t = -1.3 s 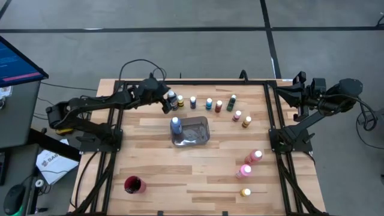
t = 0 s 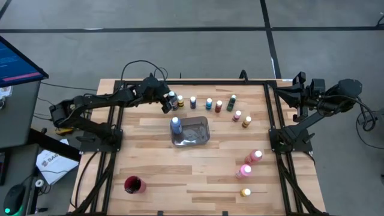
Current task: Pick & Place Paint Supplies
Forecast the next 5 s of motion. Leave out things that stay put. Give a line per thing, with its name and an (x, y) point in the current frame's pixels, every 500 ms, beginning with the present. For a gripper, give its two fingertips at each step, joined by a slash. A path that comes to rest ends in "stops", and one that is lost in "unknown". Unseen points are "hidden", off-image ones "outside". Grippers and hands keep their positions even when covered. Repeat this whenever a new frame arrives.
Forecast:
dark teal paint bottle: (173, 101) (176, 99) (180, 97) (183, 98) (185, 108) (188, 117) (189, 123) stops
robot's left gripper: (172, 92)/(174, 96) (171, 92)/(173, 94) (169, 79)/(170, 82) (182, 95)/(183, 99) (191, 116)/(192, 119) (190, 115)/(191, 118) (189, 115)/(190, 118) (188, 115)/(189, 118) (188, 113)/(189, 118) (187, 111)/(189, 117) (178, 97)/(181, 105)
robot's right gripper: (275, 91)/(275, 90) (275, 91)/(275, 90) (275, 91)/(275, 90) (275, 91)/(275, 90) (275, 92)/(275, 90) (274, 93)/(274, 91) (274, 93)/(274, 91) (274, 93)/(274, 91) (274, 93)/(274, 91) (274, 93)/(274, 91) (269, 87)/(270, 84)

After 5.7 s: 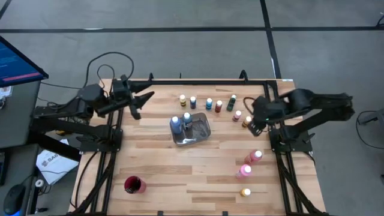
large red paint bottle: (253, 157) (253, 157) (253, 157) hidden hidden hidden (241, 131) (222, 118) (207, 118) (197, 118) (196, 120)
robot's left gripper: (151, 84)/(154, 91) (149, 93)/(150, 97) (147, 103)/(147, 105) (146, 110)/(146, 110) (146, 111)/(146, 111) (149, 113)/(149, 113) stops
robot's right gripper: (251, 122)/(255, 118) (253, 148)/(259, 142) (257, 156)/(264, 149) (257, 157)/(263, 150) (257, 158)/(262, 152) (257, 156)/(260, 153) (251, 138)/(254, 134) (227, 118)/(228, 113) (207, 115)/(208, 110) (204, 116)/(204, 111) (203, 118)/(203, 113)

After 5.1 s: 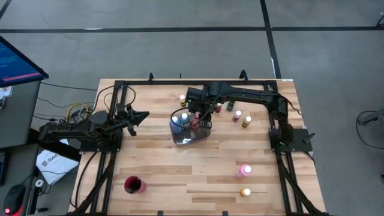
robot's right gripper: (202, 118)/(202, 114) (200, 120)/(200, 115) (194, 119)/(195, 113) (193, 117)/(193, 109) (190, 116)/(191, 107) (187, 111)/(188, 102) (205, 121)/(207, 112) (240, 141)/(244, 133) (248, 168)/(250, 158) (246, 173)/(247, 163) (246, 174)/(248, 163)

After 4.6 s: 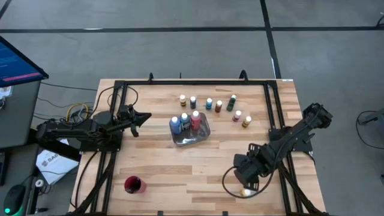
large pink paint bottle: hidden hidden hidden hidden (217, 139) (207, 137) (191, 133) (185, 134) (183, 135) (181, 136) (179, 135)
robot's right gripper: (246, 175)/(248, 165) (246, 174)/(247, 164) (245, 170)/(246, 163) (243, 165)/(243, 160) (229, 145)/(229, 140) (208, 135)/(208, 130) (192, 130)/(191, 125) (190, 131)/(189, 126) (188, 134)/(187, 129) (184, 134)/(184, 128) (181, 133)/(181, 127)

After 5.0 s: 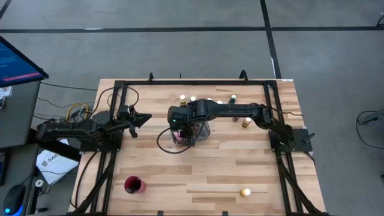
small yellow paint bottle: (182, 101) hidden (182, 101) (182, 101) (182, 101) (182, 101) hidden (187, 107) (192, 126) hidden hidden
robot's right gripper: (181, 133)/(181, 127) (189, 122)/(189, 116) (186, 99)/(189, 91) (181, 99)/(183, 90) (181, 101)/(183, 92) (182, 98)/(182, 95) (182, 91)/(183, 87) (188, 101)/(189, 97) (193, 129)/(194, 125) (189, 129)/(190, 124) (184, 131)/(185, 127)

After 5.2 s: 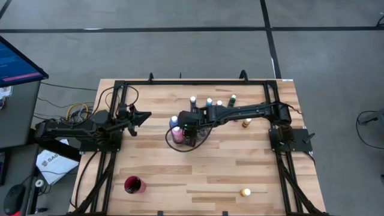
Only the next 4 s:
robot's right gripper: (185, 131)/(186, 127) (184, 132)/(185, 127) (183, 133)/(185, 128) (183, 134)/(185, 130) (184, 135)/(186, 130) (182, 138)/(185, 130) (181, 136)/(183, 127) (190, 127)/(191, 117) (203, 132)/(203, 131)

